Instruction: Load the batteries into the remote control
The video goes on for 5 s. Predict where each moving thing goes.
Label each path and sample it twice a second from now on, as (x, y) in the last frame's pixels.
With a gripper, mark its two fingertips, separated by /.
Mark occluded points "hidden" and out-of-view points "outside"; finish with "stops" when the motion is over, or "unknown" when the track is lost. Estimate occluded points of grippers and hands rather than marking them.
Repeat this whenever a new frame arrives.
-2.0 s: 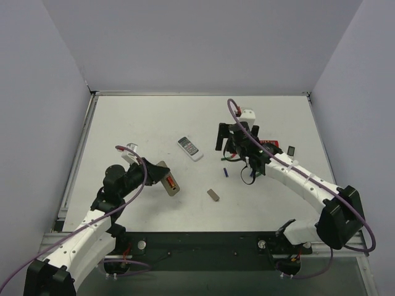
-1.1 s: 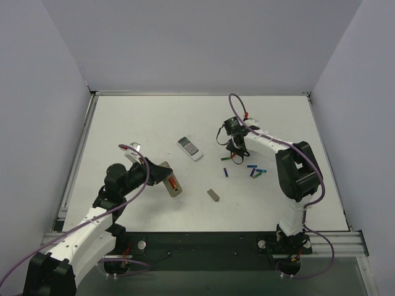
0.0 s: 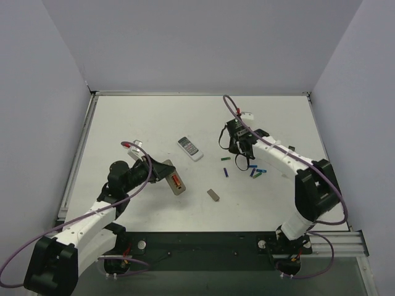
grey-beige remote control: (174, 178) (177, 175) (180, 175) (182, 176) (184, 177) (185, 178) (185, 179) (185, 180) stops
robot's left gripper: (172, 168)/(175, 167) (175, 165)/(176, 164) (178, 165)/(179, 163) (179, 165)/(180, 163) (181, 166)/(182, 164) (182, 167)/(182, 165) (183, 169)/(183, 166) (184, 169)/(185, 167) (185, 172)/(186, 170) stops
robot's right gripper: (235, 150)/(235, 150) (198, 163)/(199, 163) (183, 179)/(183, 178) (185, 180)/(186, 180) (185, 180)/(186, 180) (184, 180)/(186, 178) (190, 179)/(195, 169) (194, 191)/(193, 183) (188, 191)/(187, 187) (187, 191)/(186, 189) (185, 191)/(185, 191)

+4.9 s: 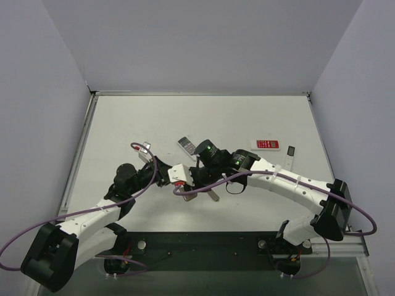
grey-beige remote control: (184, 183) (182, 182) (181, 183) (178, 183) stops
robot's left gripper: (184, 173)/(186, 171) (182, 171)/(183, 169) (180, 173)/(182, 171) (176, 171)/(178, 170) (171, 173)/(173, 172) (170, 174)/(173, 172) (170, 175)/(173, 173) (170, 174)/(173, 173) (171, 173)/(173, 171) (173, 174)/(175, 173) (174, 173)/(176, 172)
robot's right gripper: (186, 191)/(186, 190) (184, 189)/(184, 189) (176, 182)/(176, 182) (179, 181)/(180, 173) (209, 200)/(216, 192) (214, 206)/(221, 201) (214, 202)/(218, 199) (213, 199)/(216, 197) (195, 185)/(198, 183) (186, 192)/(188, 190) (187, 193)/(189, 190)

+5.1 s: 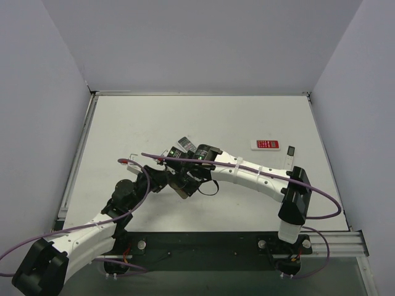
grey-beige remote control: (177, 184) (177, 184) (177, 184) (177, 184) (178, 184) (178, 183) (178, 183) (178, 184) (176, 183) (170, 185) (163, 189)
grey battery cover: hidden hidden hidden hidden hidden hidden hidden (190, 192) (203, 207) stops
robot's left gripper: (174, 173)/(176, 171) (174, 173)/(177, 171) (173, 172)/(175, 171) (174, 173)/(176, 172) (174, 173)/(176, 172) (174, 172)/(176, 171) (174, 172)/(176, 170) (174, 173)/(176, 171) (171, 174)/(173, 172) (165, 177)/(167, 175) (156, 182)/(160, 180)
robot's right gripper: (188, 193)/(190, 190) (187, 192)/(189, 189) (187, 191)/(189, 188) (186, 190)/(188, 188) (185, 192)/(187, 189) (185, 191)/(187, 189) (185, 191)/(187, 188) (181, 191)/(186, 186) (182, 191)/(188, 184) (204, 206)/(208, 199) (199, 209)/(203, 202)

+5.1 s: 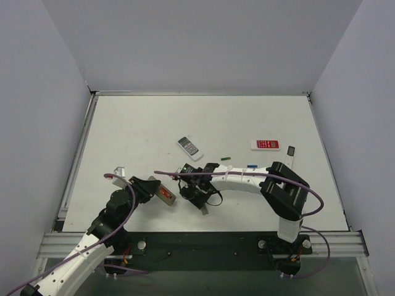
grey battery cover: (204, 208) (212, 202) (215, 202) (214, 203) (211, 203) (208, 209) (207, 211) (206, 201) (209, 160) hidden (210, 148)
robot's right gripper: (199, 205)/(204, 199) (217, 196)/(224, 191) (216, 199)/(219, 189) (220, 205)/(220, 196) (218, 202)/(218, 200) (215, 210)/(215, 207) (214, 212)/(214, 206) (211, 207)/(211, 205) (214, 206)/(214, 206) (217, 175)/(228, 169) (213, 149)/(225, 148)

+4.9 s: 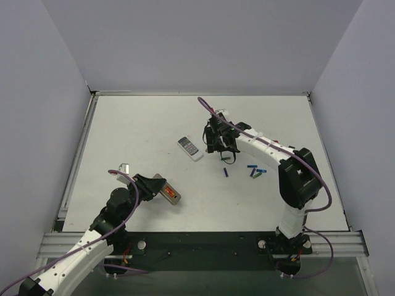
grey battery cover: (210, 148) (210, 148) (211, 153) (213, 167) (210, 170) (206, 173) hidden hidden (197, 168) stops
robot's right gripper: (213, 150)/(225, 148) (212, 142)/(220, 142) (214, 145)/(216, 145) (218, 158)/(220, 159) (214, 168)/(218, 167) (210, 178)/(213, 176) (200, 177)/(203, 176) (187, 176)/(193, 173) (195, 167)/(202, 159) (198, 173)/(199, 162) (199, 173)/(199, 164)

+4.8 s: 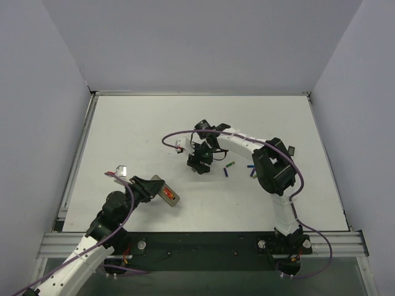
grey-beige remote control: (165, 191) (165, 191) (165, 191) (166, 190) (167, 184) (167, 177) (173, 178) (180, 178) stops
red battery: (169, 193) (169, 193) (169, 193) (169, 192) (170, 186) (171, 178) (177, 178) (183, 178) (185, 178) (186, 178) hidden
grey battery cover: (197, 169) (198, 170) hidden hidden (199, 176) hidden hidden hidden hidden hidden (186, 179)
robot's left gripper: (160, 182)/(163, 180) (160, 182)/(163, 180) (161, 182)/(164, 180) (161, 181)/(164, 180) (163, 176)/(164, 174) (160, 167)/(160, 165) (168, 170)/(169, 167) (175, 169)/(175, 166) stops
robot's right gripper: (199, 173)/(199, 163) (202, 175)/(202, 168) (201, 180)/(202, 172) (200, 177)/(201, 174) (202, 176)/(203, 173) (186, 170)/(188, 166) (187, 178)/(188, 175) (190, 178)/(191, 175) stops

